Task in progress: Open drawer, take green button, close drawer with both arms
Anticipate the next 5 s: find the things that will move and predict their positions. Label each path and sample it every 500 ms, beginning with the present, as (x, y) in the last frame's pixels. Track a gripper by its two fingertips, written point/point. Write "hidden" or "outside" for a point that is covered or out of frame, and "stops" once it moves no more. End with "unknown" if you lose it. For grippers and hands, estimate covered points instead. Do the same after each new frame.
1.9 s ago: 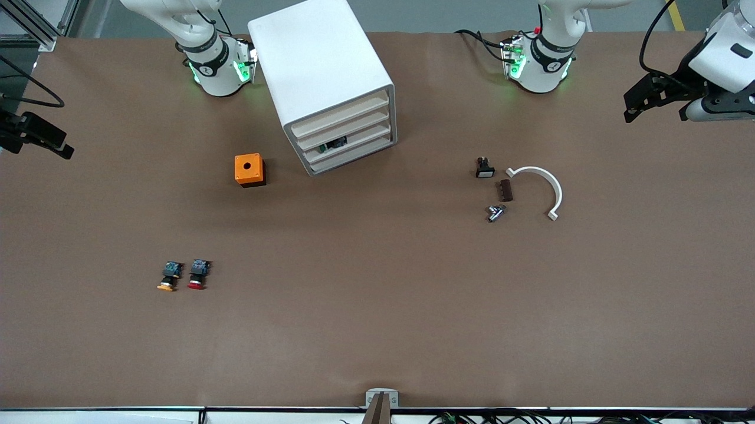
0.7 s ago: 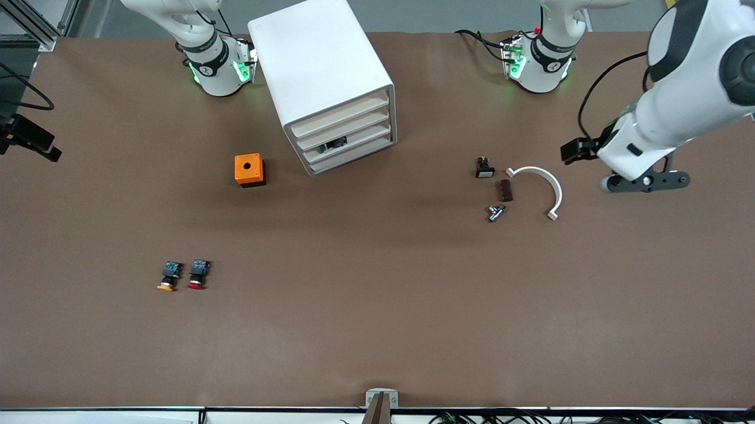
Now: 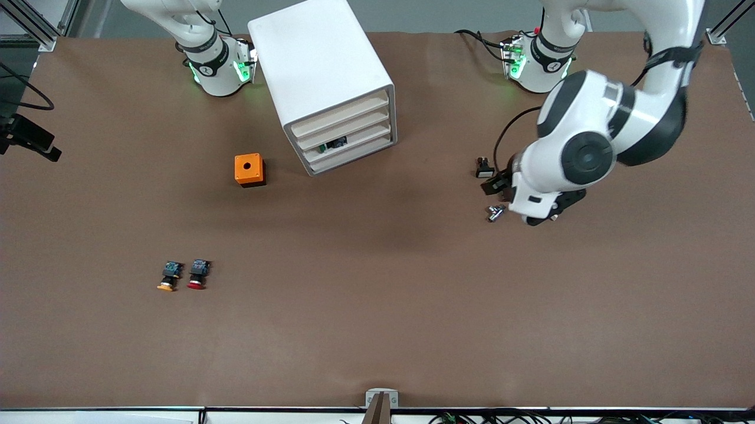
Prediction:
white drawer: (333, 113) (333, 113) (333, 113) (333, 113) (333, 113) (333, 113) (333, 113) (336, 119) (351, 148) (352, 152) (354, 156)
green push button: (333, 145) (333, 145) (333, 145) (333, 145) (333, 145) (333, 145) (333, 145) (336, 151) (351, 180) (353, 184) (355, 189)
robot's left gripper: (489, 183)/(522, 163) (441, 195)/(464, 168) (412, 182)/(420, 151) (393, 170)/(396, 142) (384, 157)/(379, 137) (374, 146)/(370, 131) (368, 136)/(366, 129) (371, 143)/(370, 139) (392, 181)/(391, 177) (400, 200)/(397, 180) (434, 227)/(430, 199)
robot's right gripper: (7, 150)/(57, 157) (4, 150)/(53, 157) outside/(44, 157) outside/(39, 158) outside/(42, 156) outside/(43, 157) outside/(42, 157) outside/(42, 157) (61, 147)/(95, 168) (166, 160)/(191, 189) (267, 173)/(286, 204)

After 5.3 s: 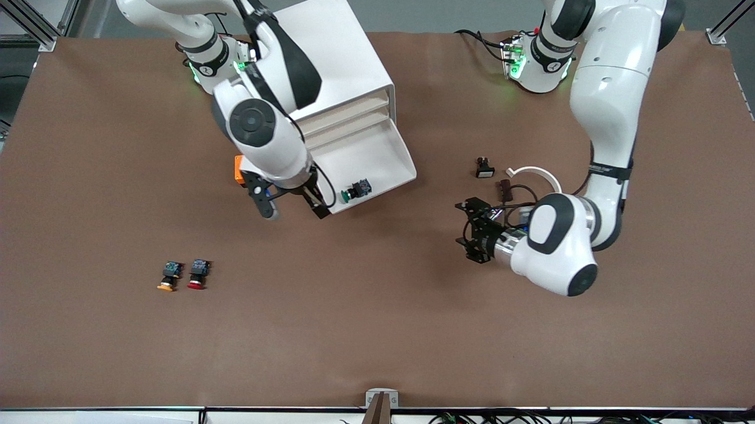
green push button: (356, 191) (356, 191) (356, 191) (356, 191) (356, 190) (349, 194) (294, 234) (239, 263) (234, 269) stops
robot's left gripper: (458, 237)/(457, 206) (487, 244)/(489, 208) (484, 237)/(495, 202) (477, 233)/(497, 202) (457, 232)/(482, 207) (431, 231)/(459, 211) (414, 224)/(444, 207) (410, 221)/(439, 205) (394, 210)/(424, 196) (385, 202)/(415, 189) (383, 212)/(412, 199)
robot's right gripper: (306, 179)/(324, 209) (335, 181)/(351, 208) (347, 177)/(363, 202) (351, 182)/(362, 199) (354, 185)/(362, 196) (349, 182)/(359, 193) (287, 227)/(302, 233) (230, 261)/(245, 263) (226, 267)/(240, 268) (223, 266)/(239, 267) (178, 275)/(208, 282)

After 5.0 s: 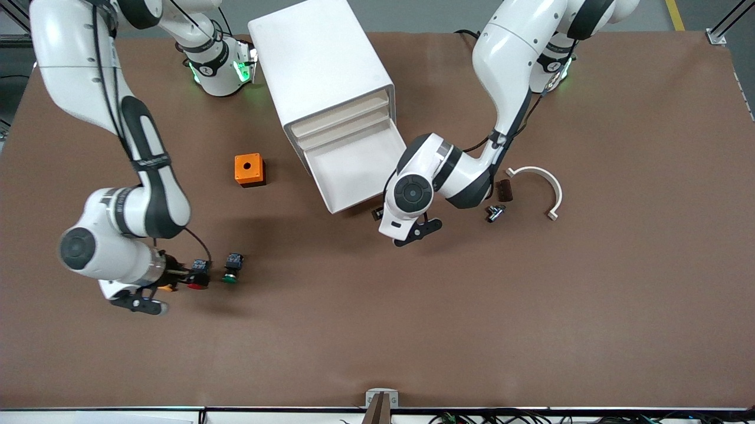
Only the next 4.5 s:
white drawer: (355, 158) (350, 147) (339, 124) (333, 113) stops
robot's left gripper: (383, 212)/(412, 199) (368, 194)/(397, 183) (352, 169)/(380, 161) (345, 158)/(373, 150) (344, 167)/(372, 159) (363, 209)/(392, 197) (423, 231)/(457, 215) (519, 221)/(558, 206) (599, 183)/(646, 172) (655, 157)/(704, 150)
robot's right gripper: (173, 275)/(204, 282) (121, 265)/(154, 274) (67, 220)/(104, 228) (39, 189)/(80, 197) (27, 169)/(70, 177) (34, 161)/(78, 168) (30, 152)/(74, 159) (31, 150)/(75, 158) (28, 153)/(72, 161) (25, 152)/(70, 160)

